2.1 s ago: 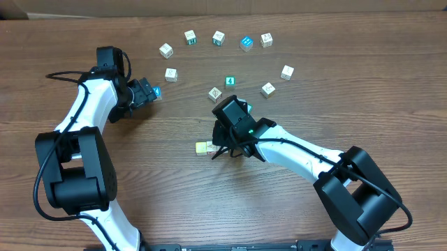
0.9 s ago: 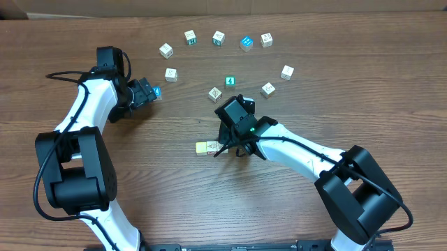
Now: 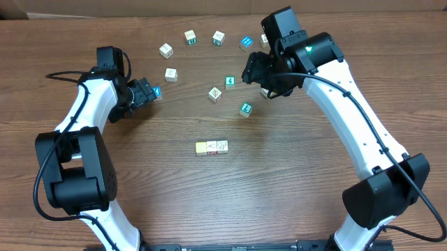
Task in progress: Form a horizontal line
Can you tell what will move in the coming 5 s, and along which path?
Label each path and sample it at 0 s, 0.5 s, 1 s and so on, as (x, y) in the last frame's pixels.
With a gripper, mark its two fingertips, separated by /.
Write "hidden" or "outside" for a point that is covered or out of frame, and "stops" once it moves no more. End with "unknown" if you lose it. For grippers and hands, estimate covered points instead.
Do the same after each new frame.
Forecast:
robot's right gripper: (244, 78)/(268, 85) (237, 76)/(267, 84) (236, 74)/(266, 78) (226, 67)/(256, 67) (217, 78)/(249, 76) (217, 79)/(249, 76) (217, 79)/(249, 76) (217, 79)/(249, 76) (217, 78)/(249, 76) (217, 77)/(246, 75) (221, 80)/(238, 79)

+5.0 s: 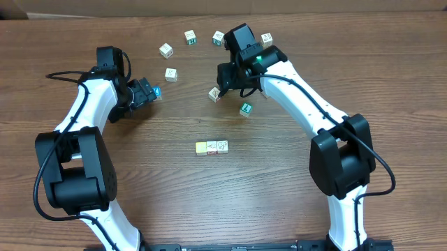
robot's right gripper: (221, 80)/(238, 79) (214, 88)/(227, 86) (209, 90)/(222, 86) (208, 94)/(223, 88) (209, 95)/(222, 90) (210, 95)/(221, 90) (203, 99)/(229, 88) (202, 97)/(228, 86) (208, 95)/(224, 88) stops

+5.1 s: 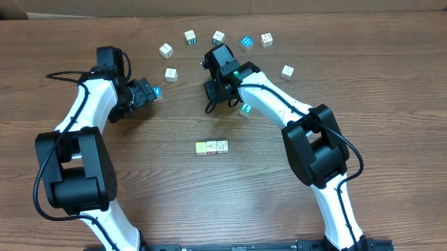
robot's right gripper: (211, 94)/(221, 90) (214, 95)/(224, 91) (214, 94)/(223, 90) (218, 96)/(224, 94) (228, 91)/(234, 90) (242, 102)/(248, 101) (249, 115)/(256, 115) (254, 131)/(261, 132) (253, 133)/(260, 134) stops

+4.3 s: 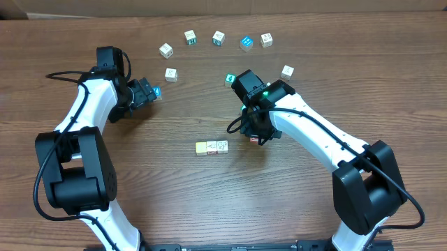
white picture block with red side: (254, 136) (251, 138) (248, 139) (245, 141) (244, 144) stops
robot's right gripper: (254, 132)/(261, 133) (253, 131)/(260, 132) (245, 135)/(251, 135) (244, 138)/(250, 139) (243, 140)/(250, 141) (239, 141)/(252, 142) (239, 135)/(253, 136) (241, 132)/(259, 134) (261, 133)/(261, 133) (263, 134)/(263, 134) (263, 137)/(263, 137)

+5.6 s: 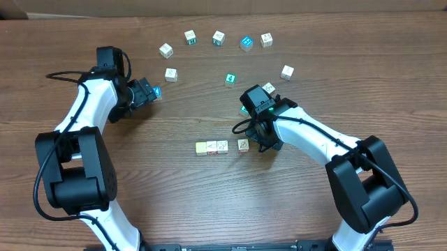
robot's right gripper: (263, 138)/(263, 138) (262, 137)/(262, 137) (262, 137)/(262, 137) (262, 137)/(262, 137) (261, 137)/(262, 138) (259, 136)/(259, 136) (259, 141)/(259, 141) (252, 142)/(252, 142) (249, 143)/(249, 143) (248, 145)/(248, 145) (248, 146)/(248, 146)

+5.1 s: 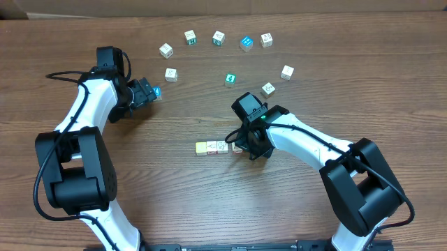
robot's right gripper: (249, 147)/(249, 147) (247, 148)/(247, 148) (245, 148)/(245, 148) (244, 143)/(244, 143) (244, 143)/(244, 143) (242, 144)/(243, 144) (242, 144)/(242, 144) (242, 144)/(242, 144) (244, 143)/(244, 143) (258, 133)/(258, 133) (275, 121)/(276, 121)

